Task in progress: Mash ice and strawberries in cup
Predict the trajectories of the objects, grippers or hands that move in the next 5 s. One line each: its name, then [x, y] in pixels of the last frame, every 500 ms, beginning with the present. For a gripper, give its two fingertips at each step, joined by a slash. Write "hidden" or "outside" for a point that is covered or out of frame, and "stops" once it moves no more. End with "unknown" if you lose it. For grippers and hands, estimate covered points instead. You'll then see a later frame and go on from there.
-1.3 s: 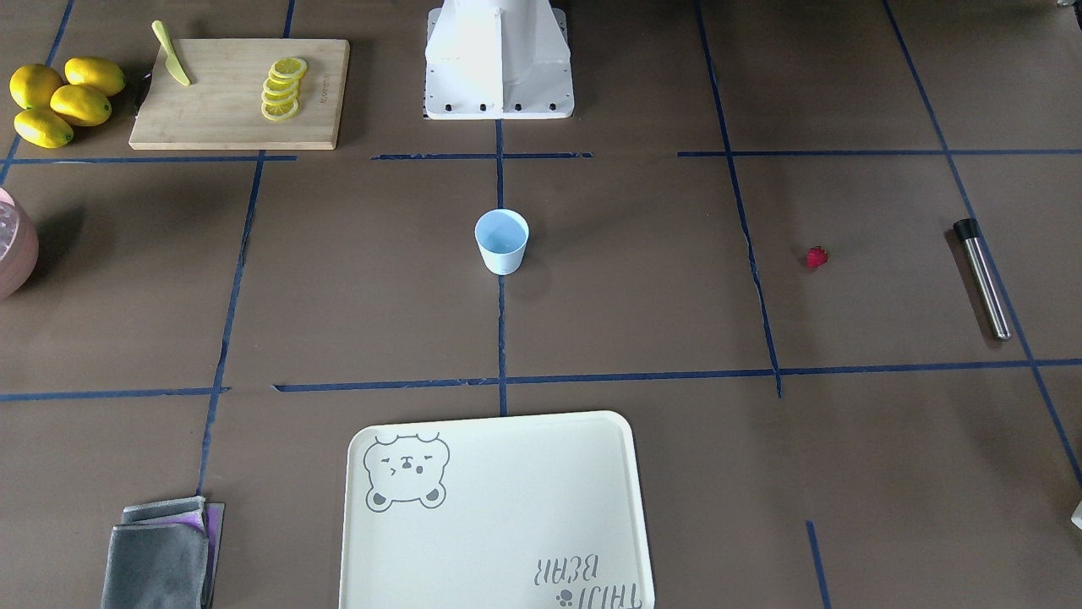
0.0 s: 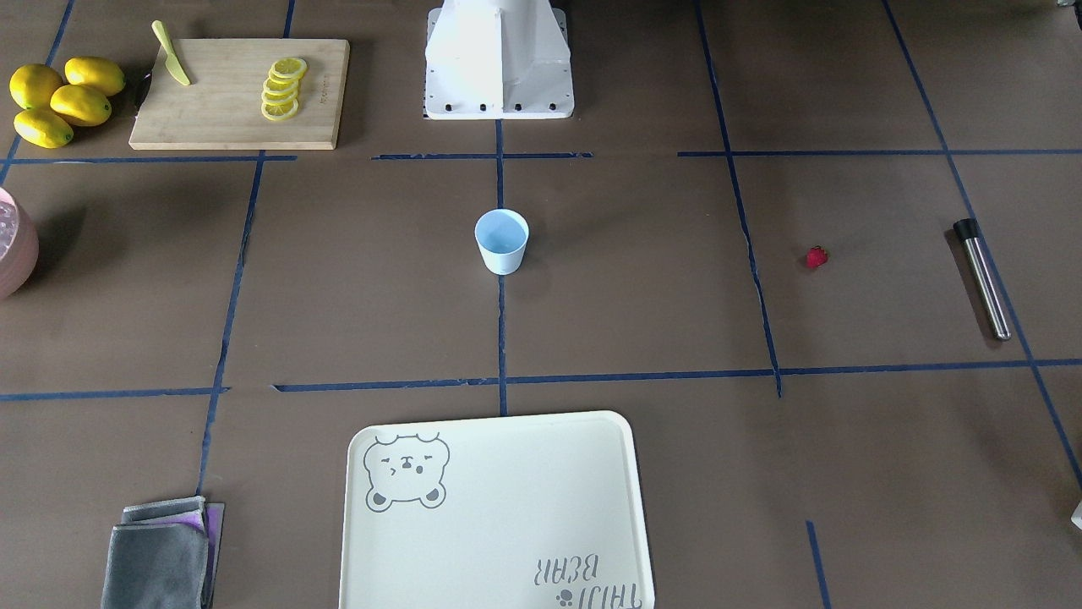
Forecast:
robot's right gripper: outside [5, 236]/outside [215, 260]/[193, 262] [413, 243]/[393, 243] [512, 235]/[494, 235] [517, 232]/[499, 232] [513, 227]/[495, 227] [517, 223]/[494, 223] [531, 209]/[474, 209] [428, 213]/[358, 214] [223, 213]/[142, 222]

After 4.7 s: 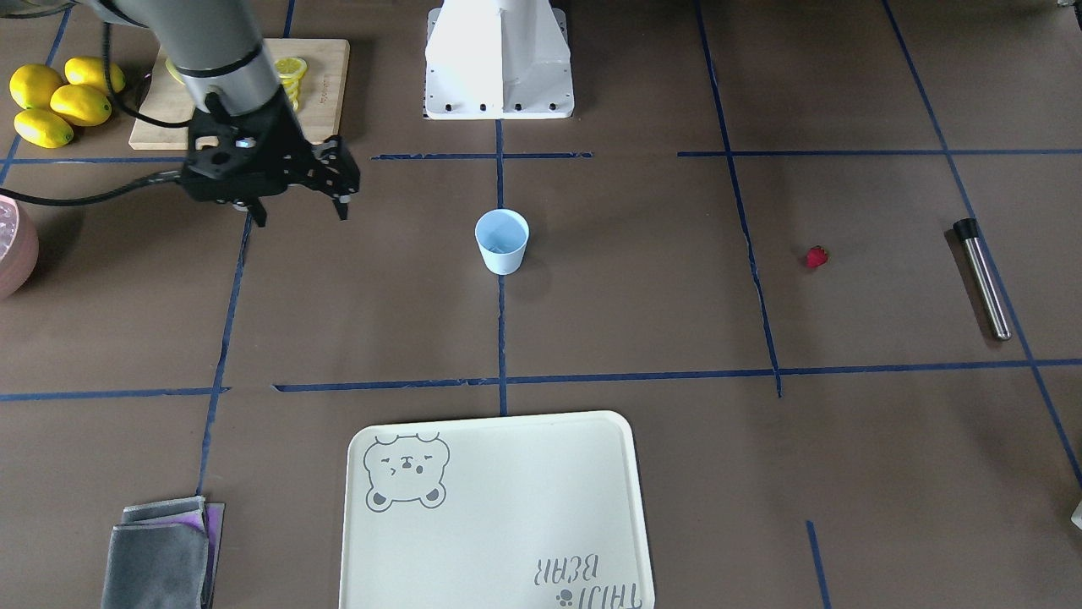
robot's right gripper: [350, 213]/[275, 219] [136, 210]/[51, 220] outside outside outside outside outside outside outside stops

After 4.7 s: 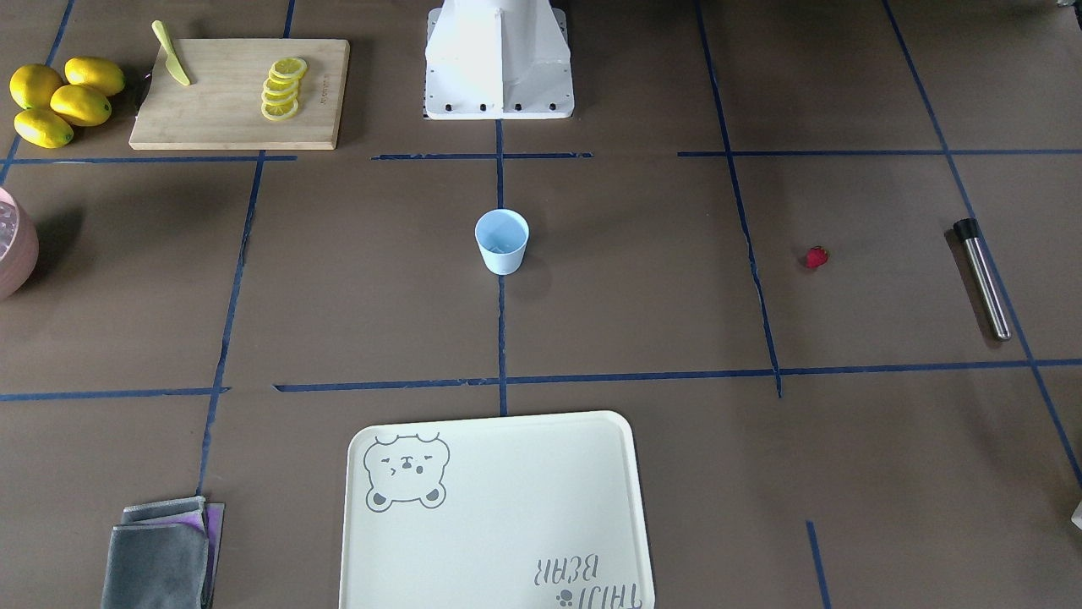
clear ice cube: hidden hidden hidden hidden hidden hidden [59, 281] [216, 254] [421, 218] [475, 214] [487, 215]
robot's right gripper: outside outside outside outside outside outside [10, 261]/outside [265, 258]/[246, 261] [432, 210]/[415, 212] [482, 206]/[466, 207] [497, 210]/[480, 210]

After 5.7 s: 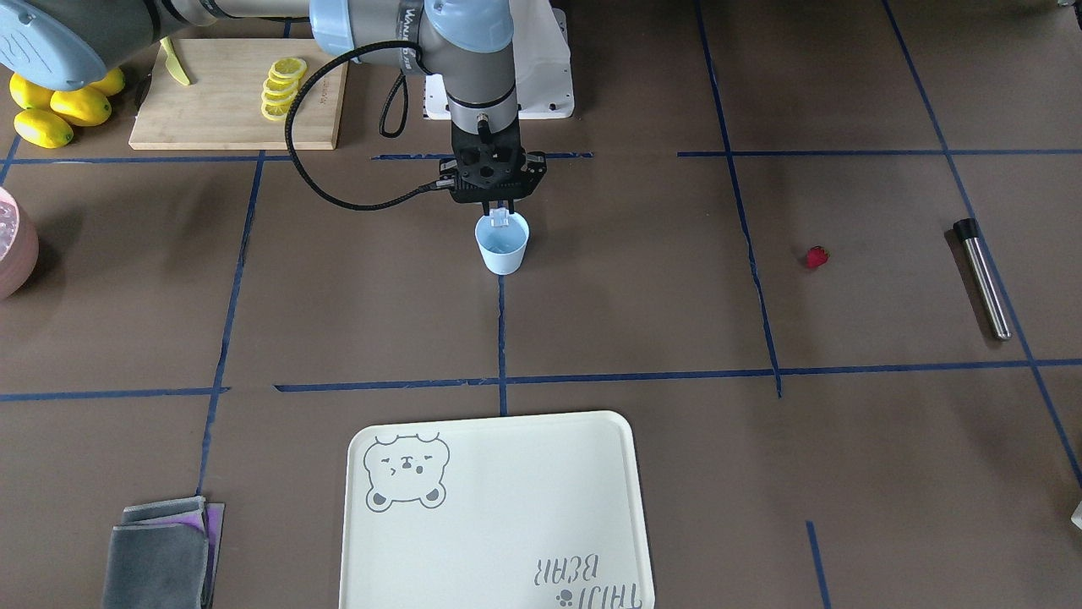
robot's right gripper: [507, 208]/[487, 209] [525, 201]/[466, 205] [451, 203]/[385, 207] [244, 202]/[170, 200] [44, 198]/outside outside outside outside outside outside outside

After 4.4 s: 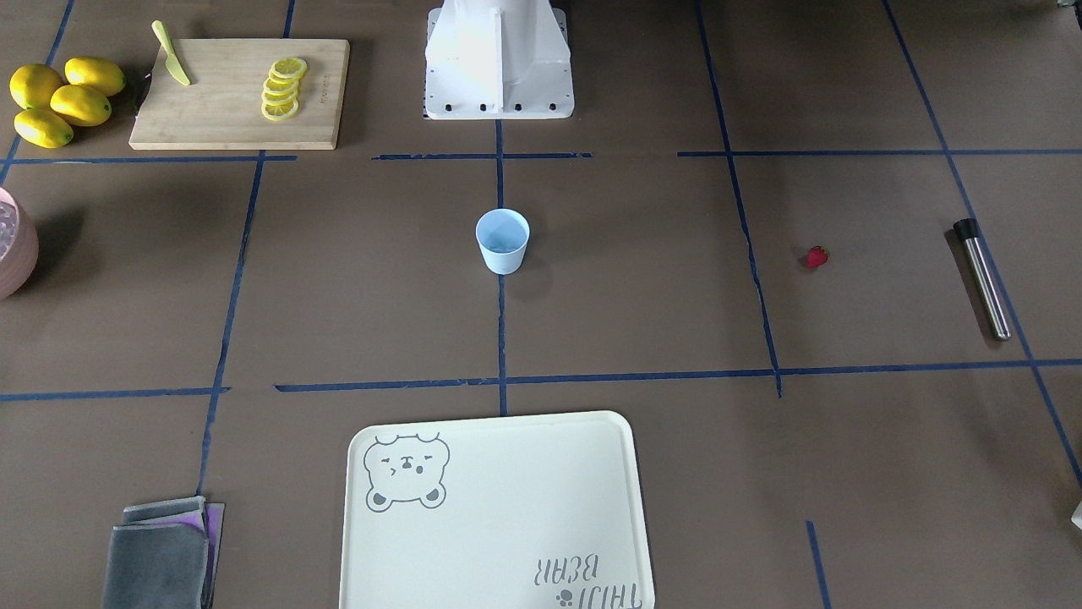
clear ice cube: hidden hidden hidden [24, 247] [233, 238] [437, 231] [460, 234] [483, 238] [506, 242] stops
robot's left gripper: outside outside outside outside outside outside outside outside outside/[1066, 221] [1008, 251]/[953, 245] [917, 254]/[862, 249]
robot's right gripper: outside outside outside [16, 239]/outside [295, 243]/[278, 244] [453, 228]/[438, 229] [504, 227]/[489, 228] [515, 220]/[489, 223] [528, 204]/[465, 210] [481, 201]/[413, 205] [356, 222]/[280, 233]

